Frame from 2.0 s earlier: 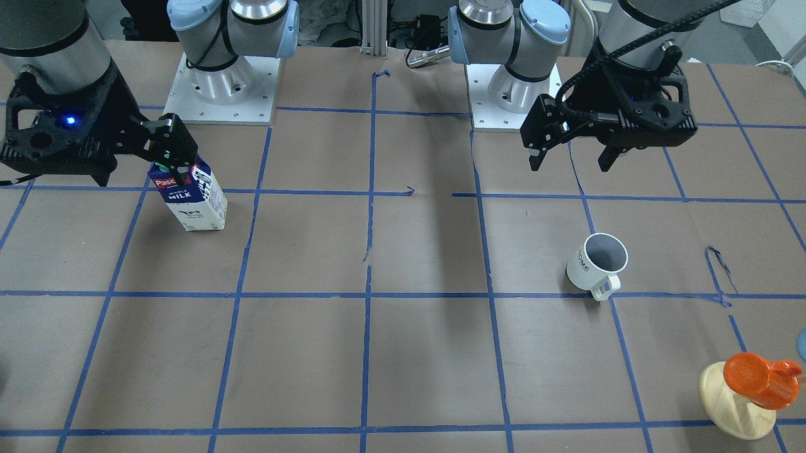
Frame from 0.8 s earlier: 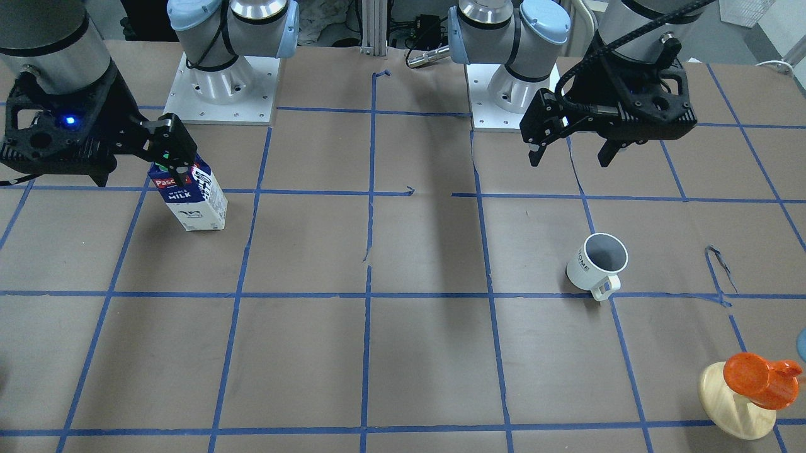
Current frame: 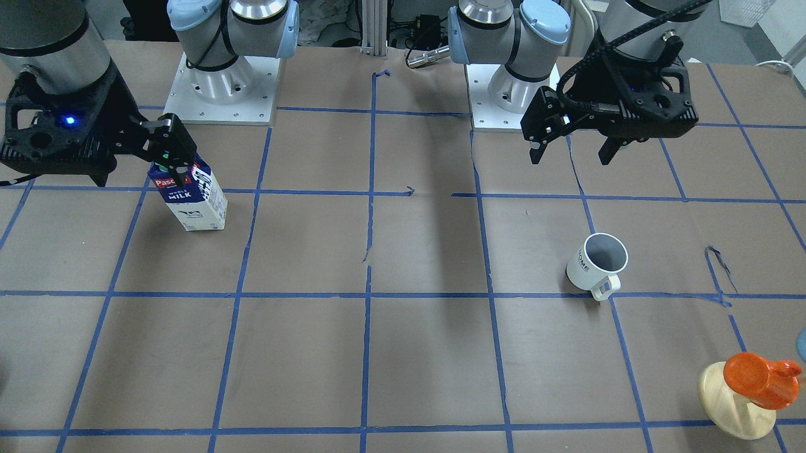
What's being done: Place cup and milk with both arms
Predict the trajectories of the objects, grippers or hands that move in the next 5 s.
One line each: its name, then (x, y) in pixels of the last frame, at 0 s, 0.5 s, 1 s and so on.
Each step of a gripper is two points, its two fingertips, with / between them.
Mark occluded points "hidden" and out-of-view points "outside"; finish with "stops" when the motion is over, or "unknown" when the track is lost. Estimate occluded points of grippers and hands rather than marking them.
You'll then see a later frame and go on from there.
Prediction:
white mug: (598, 264) (598, 264) (598, 264) (598, 264) (595, 266) (589, 268) (559, 266) (482, 255) (419, 240) (376, 225) (374, 225)
robot's left gripper: (600, 160)/(537, 160) (604, 158)/(541, 157) (630, 204)/(575, 202) (618, 247)/(573, 247) (603, 257)/(565, 256) (581, 257)/(574, 257) (567, 248)/(565, 248) (458, 230)/(456, 230) (380, 213)/(377, 213) (362, 206)/(360, 206) (377, 211)/(354, 210)

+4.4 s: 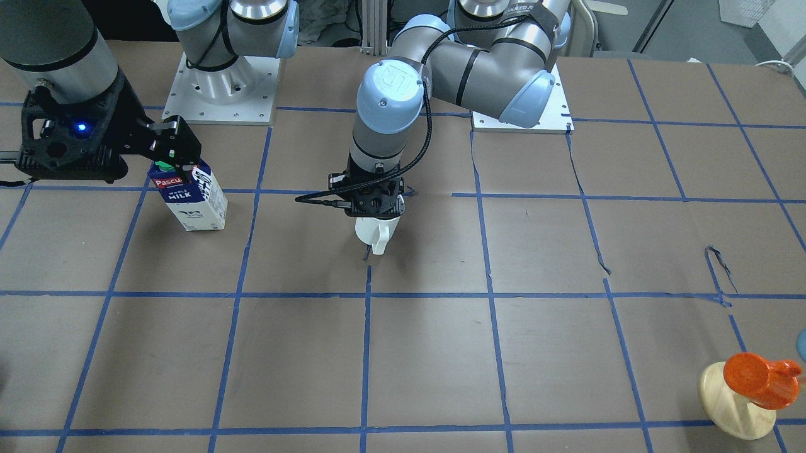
blue and white milk carton: (190, 193) (190, 193) (190, 193) (190, 193) (190, 193) (190, 193) (194, 206) (198, 221) (202, 236) (232, 231) (268, 222)
robot's left gripper: (364, 207)/(362, 207) (366, 207)/(353, 207) (451, 216)/(402, 215) (570, 168)/(510, 164) (598, 161)/(535, 159) (609, 161)/(546, 161) (608, 161)/(545, 161) stops
robot's right gripper: (187, 176)/(117, 175) (187, 175)/(118, 175) (187, 174)/(120, 175) (175, 160)/(113, 163) (193, 157)/(140, 159) (200, 159)/(157, 161) (187, 159)/(165, 160) (175, 169)/(152, 169) (195, 199)/(170, 199) (279, 192)/(257, 191) (322, 179)/(301, 179)

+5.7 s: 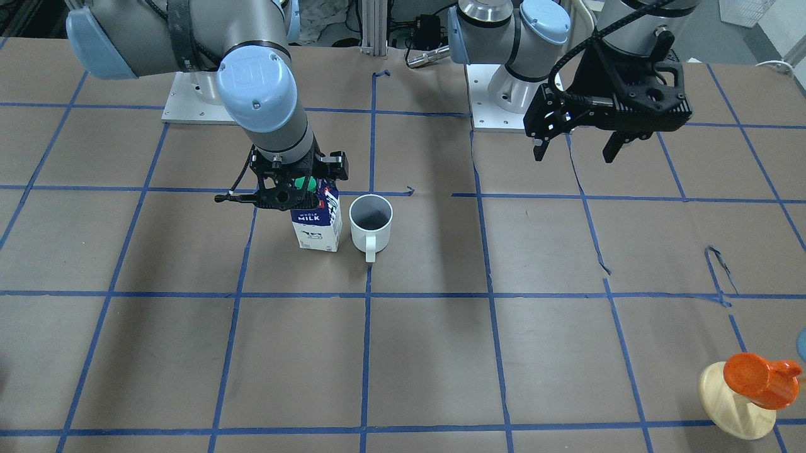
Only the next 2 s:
robot's right gripper: (331, 181)/(290, 180) (305, 181)/(247, 178) (283, 155)/(214, 151) (242, 158)/(171, 154) (224, 159)/(153, 159)

